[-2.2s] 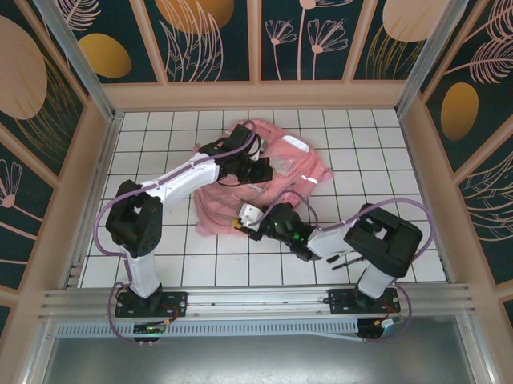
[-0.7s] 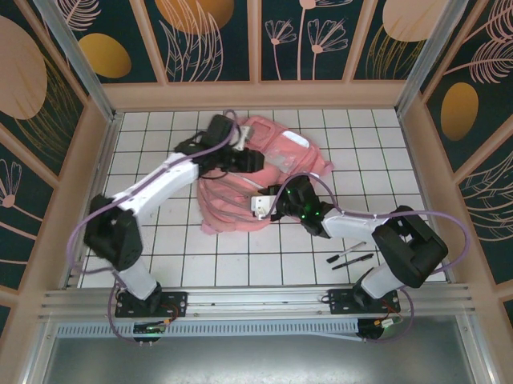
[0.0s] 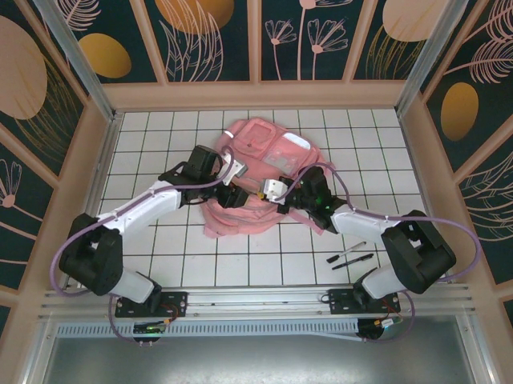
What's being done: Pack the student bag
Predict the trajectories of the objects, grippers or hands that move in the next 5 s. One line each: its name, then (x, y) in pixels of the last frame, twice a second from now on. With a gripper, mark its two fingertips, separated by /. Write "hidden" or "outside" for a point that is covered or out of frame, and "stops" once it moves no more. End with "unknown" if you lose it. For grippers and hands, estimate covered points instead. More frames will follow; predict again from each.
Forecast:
pink backpack: (261, 177) (261, 177) (267, 180) (269, 187) (269, 187) (268, 187) (272, 192) (277, 198) (277, 198) (277, 197) (277, 193)
robot's left gripper: (241, 192)/(248, 197) (247, 197)/(250, 201) (233, 196)/(233, 196) (250, 205)/(250, 205) (241, 199)/(241, 199) (226, 187)/(226, 187) (239, 196)/(239, 196) (219, 182)/(219, 182) (243, 172)/(250, 204) (269, 197)/(269, 200) (268, 178)/(269, 178)
robot's right gripper: (259, 192)/(259, 192) (259, 193)/(259, 193) (269, 195)/(269, 195) (263, 203)/(271, 174) (261, 201)/(261, 199) (262, 199)/(264, 184) (253, 198)/(253, 196) (260, 207)/(259, 204) (292, 164)/(322, 150) (329, 165)/(358, 174) (352, 211)/(367, 233)

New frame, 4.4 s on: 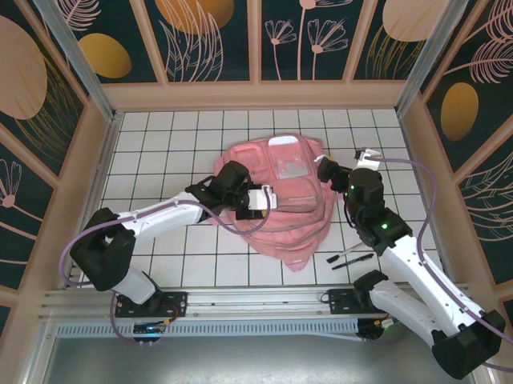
pink backpack: (277, 198) (277, 194) (277, 190) (278, 189) (279, 189) (280, 188) stops
white pen with black cap: (346, 252) (346, 252) (346, 252) (345, 241) (326, 215) (295, 180) (289, 172) (289, 170) hidden hidden hidden
black pen: (353, 262) (353, 262) (353, 262) (353, 262) (353, 262) (353, 262) (353, 262) (353, 262) (338, 239) (319, 210) (300, 181)
robot's left gripper: (266, 196)/(266, 211) (273, 183)/(273, 184) (259, 173)/(259, 174) (262, 177)/(262, 177) (265, 177)/(265, 178) (267, 175)/(268, 176) (268, 172)/(269, 173) (268, 173)/(269, 173) (269, 172)/(270, 173) (272, 174)/(273, 174) (274, 180)/(274, 180)
robot's right gripper: (329, 159)/(359, 166) (350, 198)/(369, 220) (349, 239)/(356, 251) (349, 247)/(349, 247) (333, 200)/(333, 200) (302, 175)/(310, 193) (343, 244)/(351, 264) (344, 264)/(345, 268) (324, 199)/(324, 200) (285, 176)/(291, 190) (311, 197)/(318, 210)

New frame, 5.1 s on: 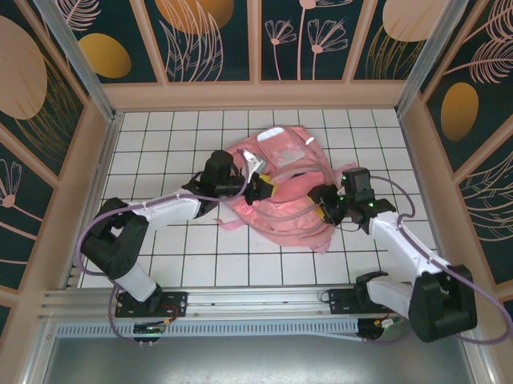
pink backpack: (282, 186) (281, 187) (280, 188) (270, 188) (264, 185) (266, 186) (272, 187) (271, 187) (264, 188) (282, 186) (302, 188)
robot's left gripper: (275, 183)/(277, 186) (265, 151)/(271, 165) (251, 176)/(258, 185) (250, 193)/(255, 209) (258, 199)/(257, 215) (269, 206)/(269, 206) (278, 205)/(278, 205) (276, 204)/(276, 204) (268, 205)/(268, 205) (253, 173)/(257, 184) (239, 175)/(245, 175)
robot's right gripper: (308, 197)/(315, 209) (328, 192)/(335, 202) (324, 193)/(327, 198) (305, 163)/(310, 169) (314, 180)/(321, 187) (290, 211)/(299, 217) (287, 208)/(297, 210) (288, 209)/(288, 209) (306, 205)/(306, 205) (290, 207)/(290, 207) (266, 210)/(266, 210)

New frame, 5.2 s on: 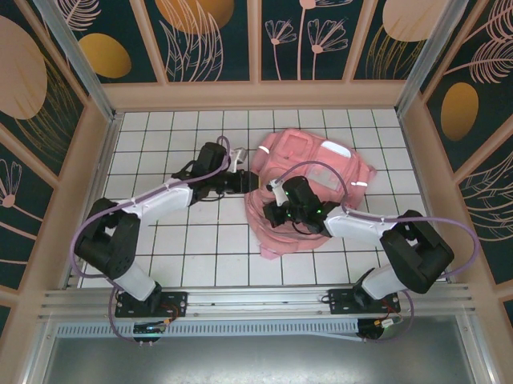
pink backpack: (306, 191) (303, 193) (301, 194) (297, 189) (286, 181) (277, 175) (264, 176) (261, 177) (257, 177) (259, 178) (261, 175)
robot's left gripper: (254, 183)/(259, 183) (256, 194)/(263, 192) (254, 198)/(261, 196) (249, 186)/(250, 186) (238, 180)/(239, 180) (232, 151)/(237, 151) (217, 171)/(224, 169) (215, 184)/(223, 180) (216, 190)/(223, 186) (222, 185)/(223, 185) (226, 180)/(230, 181)
robot's right gripper: (264, 210)/(264, 210) (261, 213)/(262, 213) (258, 216)/(259, 215) (261, 211)/(261, 211) (284, 220)/(284, 220) (258, 210)/(258, 210) (234, 208)/(234, 208) (230, 212)/(230, 212) (223, 210)/(223, 210) (242, 209)/(242, 209) (263, 202)/(273, 200)

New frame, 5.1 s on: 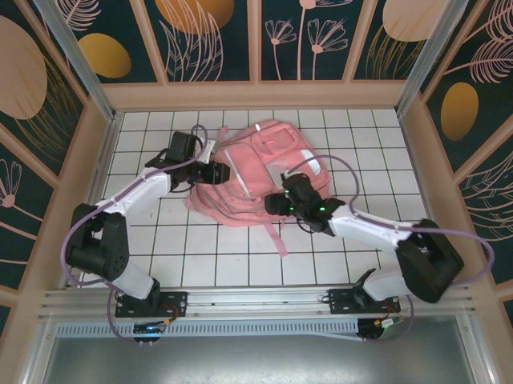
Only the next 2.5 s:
robot's left gripper: (219, 173)/(229, 174) (152, 162)/(184, 162) (148, 183)/(177, 182) (141, 178)/(169, 176) stops
robot's right gripper: (269, 200)/(289, 197) (339, 165)/(371, 169) (344, 192)/(374, 195) (344, 188)/(371, 190) (344, 171)/(371, 173) (345, 172)/(372, 175)

